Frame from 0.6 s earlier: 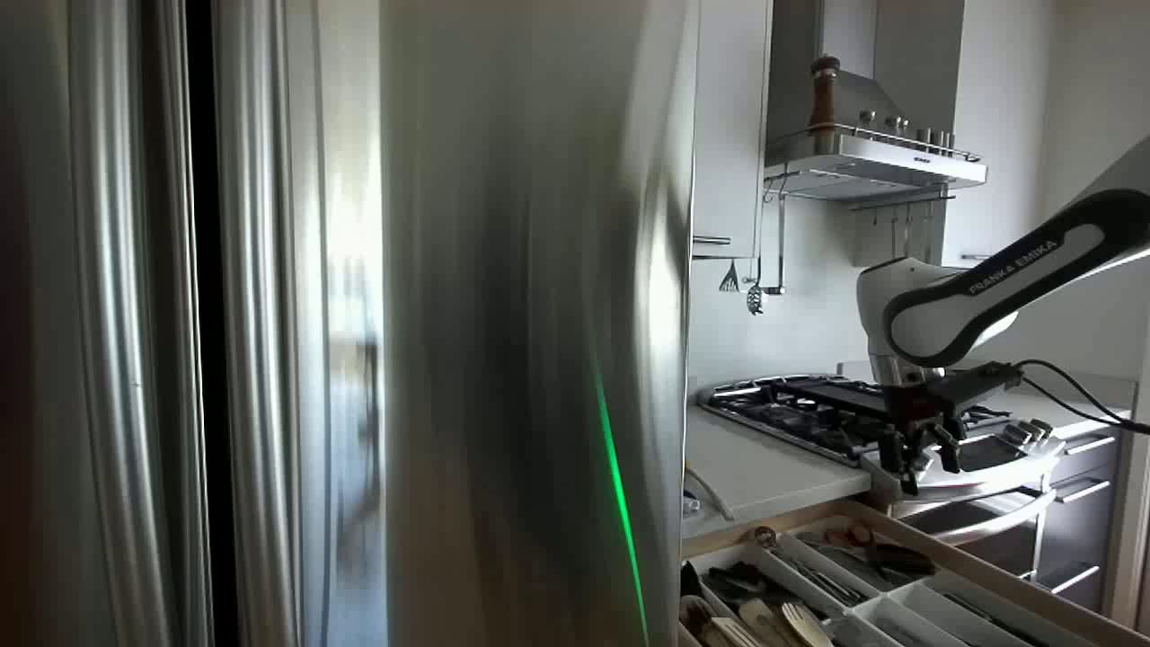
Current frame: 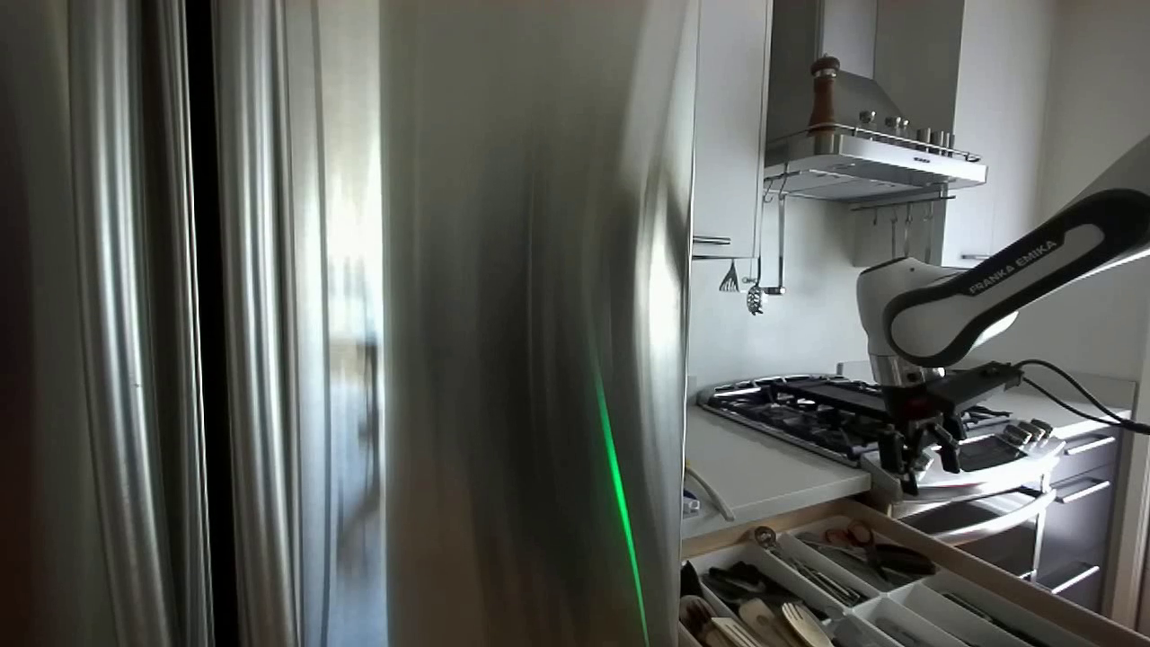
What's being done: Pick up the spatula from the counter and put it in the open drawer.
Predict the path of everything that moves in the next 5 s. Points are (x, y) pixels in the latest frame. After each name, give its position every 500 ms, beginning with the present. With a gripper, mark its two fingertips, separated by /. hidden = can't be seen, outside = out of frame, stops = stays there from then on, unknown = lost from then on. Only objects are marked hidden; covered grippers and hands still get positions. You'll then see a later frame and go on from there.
yellow spatula with white handle: (695, 483) (695, 483) (695, 483) (695, 483) (695, 483) (695, 483) (695, 483) (695, 483) (696, 483) (698, 478) (727, 464)
gripper: (950, 471)/(913, 492) (950, 471)/(913, 492) (893, 471)/(850, 485) (782, 455)/(736, 456) (757, 455)/(713, 454) (751, 461)/(708, 460) (741, 479)/(699, 478) (728, 485)/(691, 485) (718, 492)/(697, 492) (713, 487)/(704, 487) (739, 463)/(730, 463)

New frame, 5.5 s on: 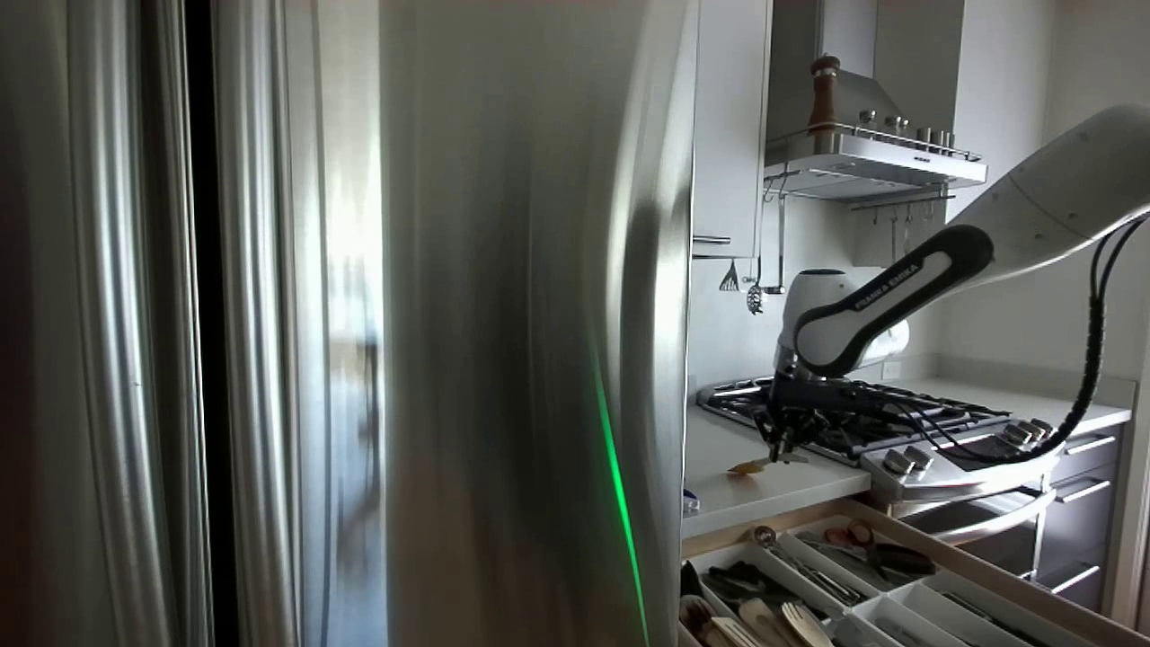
yellow spatula with white handle: (764, 465) (797, 504) (818, 566) (835, 591) (852, 616) (862, 630) (845, 633) (826, 634) (811, 633) stops
gripper: (783, 461)/(774, 460) (817, 505)/(805, 504) (839, 548)/(826, 546) (838, 583)/(825, 582) outside outside outside outside outside outside (850, 595)/(804, 617)

